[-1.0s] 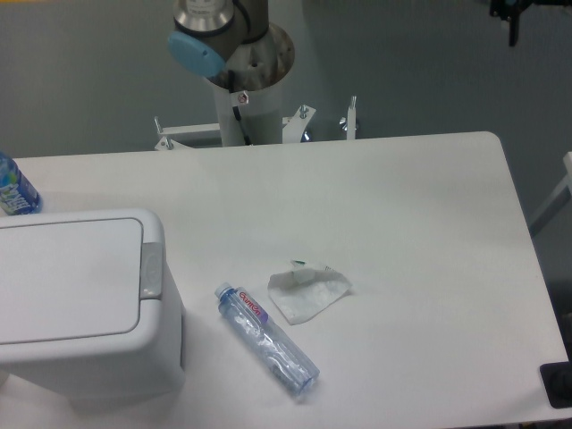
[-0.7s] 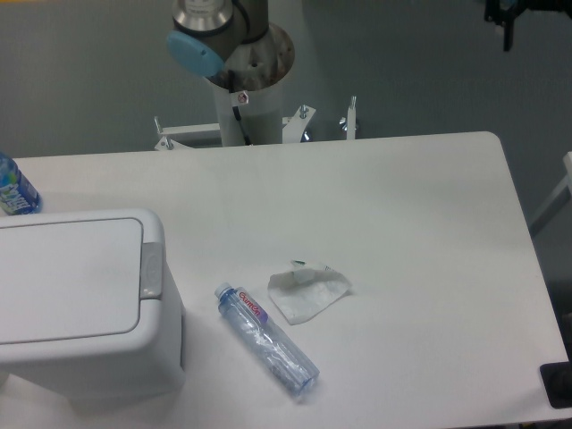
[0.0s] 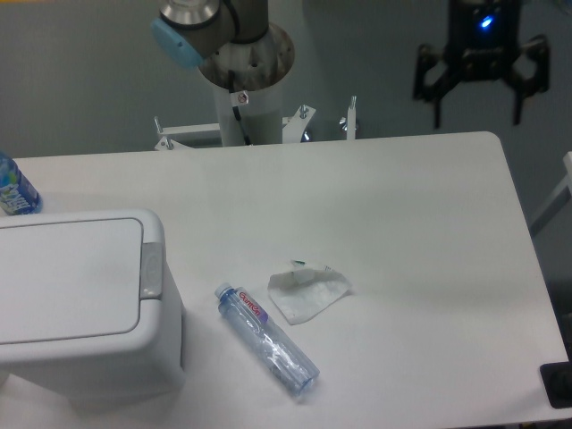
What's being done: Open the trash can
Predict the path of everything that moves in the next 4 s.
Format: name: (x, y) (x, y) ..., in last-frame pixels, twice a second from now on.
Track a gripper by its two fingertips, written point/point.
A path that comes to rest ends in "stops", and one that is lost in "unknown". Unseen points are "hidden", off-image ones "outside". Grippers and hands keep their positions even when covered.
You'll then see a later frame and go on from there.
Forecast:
white trash can lid: (66, 281) (66, 281) (66, 281) (66, 281) (66, 281) (63, 279) (47, 270) hidden hidden
gripper: (521, 117)/(446, 121) (374, 202)/(301, 206) (275, 247)/(201, 241) (236, 272)/(164, 262) (226, 275)/(156, 265) (226, 278)/(157, 267) (227, 281)/(158, 270) (227, 281)/(157, 271) (308, 263)/(236, 260)

